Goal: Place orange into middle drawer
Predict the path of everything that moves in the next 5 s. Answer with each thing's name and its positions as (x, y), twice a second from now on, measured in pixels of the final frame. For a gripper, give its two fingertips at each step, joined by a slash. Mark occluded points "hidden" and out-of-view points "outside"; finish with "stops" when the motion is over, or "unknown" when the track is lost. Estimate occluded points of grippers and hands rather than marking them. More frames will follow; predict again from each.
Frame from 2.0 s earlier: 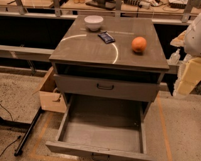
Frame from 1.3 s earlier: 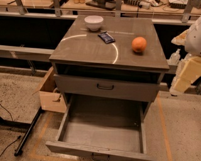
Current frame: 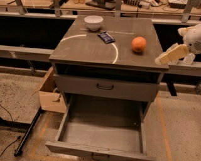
orange fruit: (139, 44) (139, 44) (139, 44) (139, 44) (139, 44) (139, 44) (139, 44) (139, 44) (139, 44) (140, 47) (141, 50)
white gripper with yellow fingers: (157, 62)/(179, 31) (151, 57)/(174, 29) (147, 50)/(171, 26) (143, 51)/(167, 30) (141, 52)/(164, 31) (138, 52)/(160, 32) (136, 52)/(156, 33) (133, 51)/(150, 35) (130, 49)/(143, 37) (133, 53)/(142, 40) (136, 56)/(142, 44)

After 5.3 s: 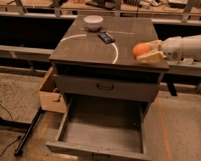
orange fruit: (141, 52) (141, 54) (139, 56) (138, 60) (128, 75) (118, 90) (113, 94) (103, 104) (98, 112) (97, 119) (97, 121)
white gripper with yellow fingers: (138, 59)/(141, 46) (138, 61)/(141, 47) (136, 63)/(139, 48) (133, 69)/(138, 52) (123, 85)/(128, 67) (113, 100)/(119, 82) (108, 103)/(113, 86) (98, 113)/(103, 96) (94, 121)/(99, 105) (93, 127)/(98, 112) (94, 129)/(98, 114)

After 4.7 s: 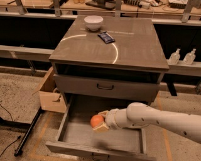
orange fruit: (97, 121) (99, 121) (105, 119) (106, 121) (108, 122) (109, 124) (108, 125) (107, 126) (106, 129) stops
white gripper with yellow fingers: (94, 129)/(98, 114) (95, 128)/(100, 114) (100, 126)/(106, 113) (102, 128)/(108, 114) (104, 129)/(110, 116) (105, 130)/(111, 118) (105, 131)/(111, 119) (104, 133)/(111, 119) (102, 136)/(113, 117) (107, 134)/(118, 117) (119, 125)/(124, 119)

